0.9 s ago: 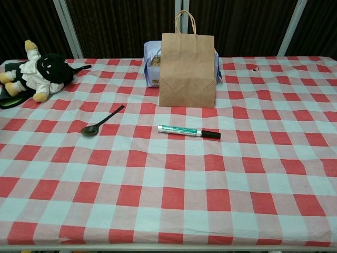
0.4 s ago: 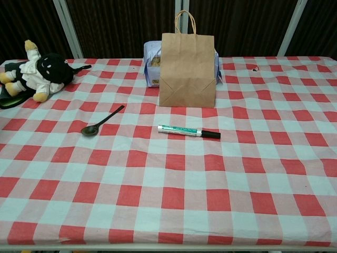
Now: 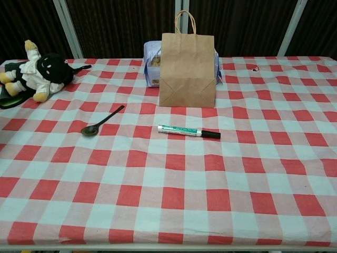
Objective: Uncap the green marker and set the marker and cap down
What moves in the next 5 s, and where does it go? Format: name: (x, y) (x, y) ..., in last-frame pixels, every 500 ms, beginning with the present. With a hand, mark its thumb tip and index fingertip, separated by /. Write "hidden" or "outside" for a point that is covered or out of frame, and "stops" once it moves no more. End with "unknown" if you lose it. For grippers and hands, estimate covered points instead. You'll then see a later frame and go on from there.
green and white marker: (185, 131) (185, 131) (185, 131) (185, 131) (185, 131) (185, 131) (185, 133) (186, 131) (185, 119) (176, 94) (170, 78)
black marker cap: (211, 135) (211, 135) (211, 135) (211, 135) (211, 135) (211, 135) (211, 136) (212, 134) (212, 120) (203, 92) (197, 74)
left robot hand: outside (47, 62)/(57, 35) (127, 71)/(140, 43) (162, 107)/(172, 86) (182, 132)/(191, 113) (181, 134)/(190, 118) (173, 137)/(182, 124) (172, 137)/(180, 126) (172, 126)/(177, 116) (163, 101)/(166, 91) (156, 86)/(158, 75)

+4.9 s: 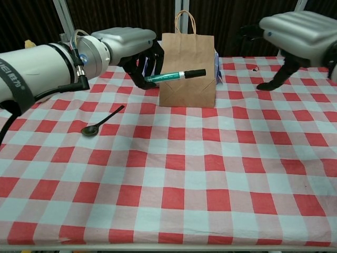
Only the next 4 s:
green and white marker: (168, 77) (175, 80) (174, 81) (174, 81) (169, 84) (148, 104) (147, 134) (146, 140) (146, 140)
black marker cap: (195, 73) (202, 78) (202, 79) (202, 78) (209, 80) (236, 95) (250, 117) (247, 124) (245, 119)
left robot hand: (155, 85)/(157, 74) (160, 87)/(163, 77) (160, 89)/(162, 78) (160, 89)/(162, 79) (156, 92)/(158, 81) (137, 111)/(139, 100) (132, 136)/(140, 119) (87, 113)/(98, 83) (28, 80)/(35, 47)
right robot hand: (258, 87)/(235, 43) (211, 88)/(203, 64) (204, 91)/(201, 73) (202, 87)/(202, 76) (206, 87)/(210, 80) (234, 101)/(243, 97) (250, 124)/(250, 108) (281, 126)/(268, 86) (323, 110)/(312, 61)

